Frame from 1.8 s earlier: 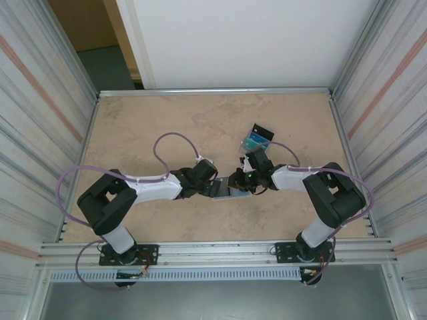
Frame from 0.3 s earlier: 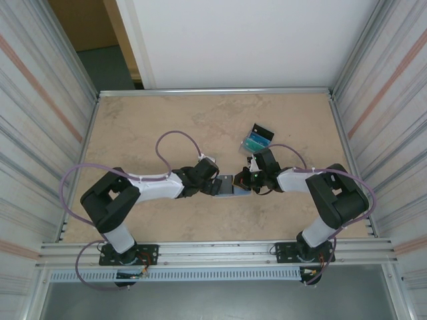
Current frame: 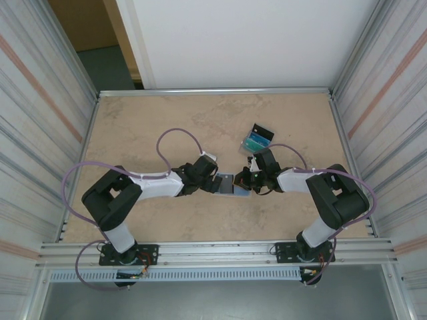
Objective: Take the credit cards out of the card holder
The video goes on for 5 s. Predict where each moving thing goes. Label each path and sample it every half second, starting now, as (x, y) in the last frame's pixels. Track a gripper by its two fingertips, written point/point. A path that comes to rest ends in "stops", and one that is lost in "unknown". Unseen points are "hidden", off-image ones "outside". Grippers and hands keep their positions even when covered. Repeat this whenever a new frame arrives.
black credit card: (225, 184) (227, 184) (226, 183) (225, 183) (228, 182) (230, 182) (233, 182) stops
robot's left gripper: (196, 169)/(216, 178) (196, 172)/(217, 181) (198, 172)/(219, 181) (200, 172)/(220, 181) (199, 172)/(220, 181) (199, 172)/(220, 181) (201, 170)/(222, 180) (210, 169)/(230, 180) stops

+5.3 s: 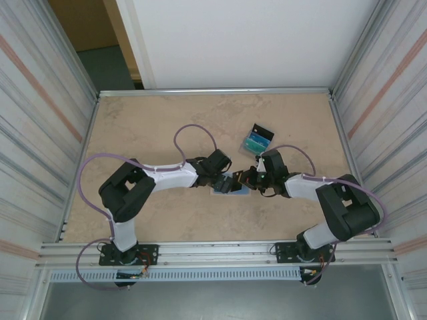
black credit card: (236, 181) (245, 172) (249, 165) (250, 163) (254, 153) (258, 138) (259, 129) (260, 126) (262, 125) (263, 128) (262, 131)
robot's left gripper: (209, 171)/(228, 182) (206, 169)/(226, 179) (201, 156)/(223, 165) (193, 152)/(216, 158) (186, 150)/(207, 152) (187, 150)/(208, 152) (186, 152)/(207, 154) (184, 151)/(205, 152) stops
robot's right gripper: (241, 179)/(241, 179) (249, 170)/(249, 170) (254, 164)/(254, 164) (255, 160)/(255, 160) (257, 151)/(257, 151) (264, 136)/(264, 136) (265, 126)/(265, 126) (265, 122)/(266, 122) (265, 121)/(265, 121) (266, 127)/(266, 126) (264, 130)/(264, 130)

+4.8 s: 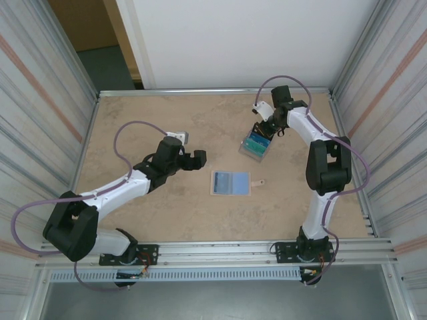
robot's left gripper: (181, 151)/(203, 153) (181, 151)/(203, 152) (181, 151)/(203, 152) (181, 151)/(203, 152) (181, 151)/(203, 152) (176, 149)/(198, 149) (165, 152)/(187, 148) (159, 155)/(181, 149) stops
robot's right gripper: (265, 129)/(265, 129) (262, 130)/(262, 130) (262, 131)/(262, 131) (263, 131)/(265, 130) (263, 126)/(267, 124) (260, 129)/(266, 127) (230, 168)/(238, 167) (218, 183)/(227, 182) (216, 183)/(226, 182) stops

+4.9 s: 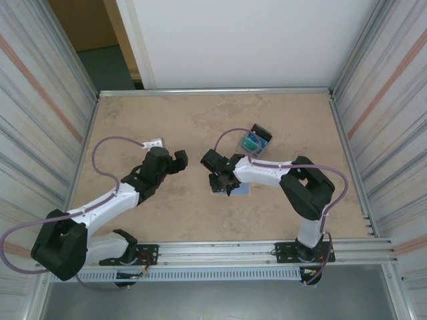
beige card holder with blue sleeves: (231, 183) (231, 183) (223, 189) stops
blue credit card: (222, 183) (222, 183) (215, 189) stops
robot's left gripper: (160, 158)/(182, 152) (160, 158)/(182, 152) (161, 157)/(183, 152) (170, 151)/(193, 149) (175, 155)/(199, 155) (181, 163)/(204, 165) (186, 174)/(209, 179) (185, 181)/(207, 186) stops
robot's right gripper: (218, 185)/(224, 184) (222, 185)/(224, 185) (217, 190)/(219, 189) (220, 185)/(224, 184) (232, 182)/(236, 182) (244, 181)/(248, 181) (235, 180)/(238, 180) (227, 184)/(230, 185) (223, 183)/(225, 184) stops

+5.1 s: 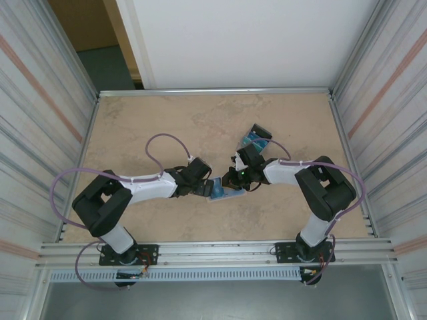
robot's left gripper: (187, 180)/(208, 185) (186, 179)/(208, 185) (186, 179)/(208, 185) (186, 179)/(208, 185) (186, 178)/(208, 184) (188, 173)/(209, 181) (193, 171)/(214, 181) stops

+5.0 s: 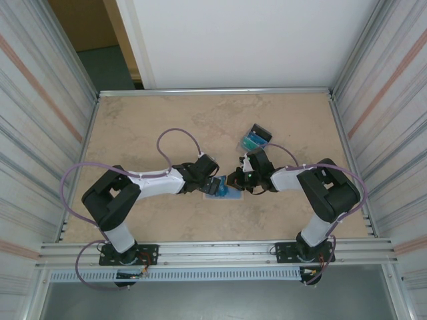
blue credit card: (221, 186) (223, 185) (233, 185) (241, 165) (250, 145) (254, 136) (256, 133) (256, 135) (257, 136) stops
robot's left gripper: (194, 174)/(215, 183) (192, 175)/(214, 183) (190, 175)/(211, 183) (188, 163)/(210, 169) (176, 151)/(200, 153) (172, 152)/(195, 153) (168, 152)/(191, 152) (166, 152)/(189, 151) stops
robot's right gripper: (226, 182)/(226, 182) (229, 181)/(229, 181) (238, 180)/(238, 180) (248, 163)/(248, 163) (257, 143)/(257, 143) (263, 130)/(263, 130) (260, 129)/(260, 129) (259, 129)/(259, 129) (261, 132)/(261, 132) (260, 135)/(261, 135) (262, 134)/(264, 132)

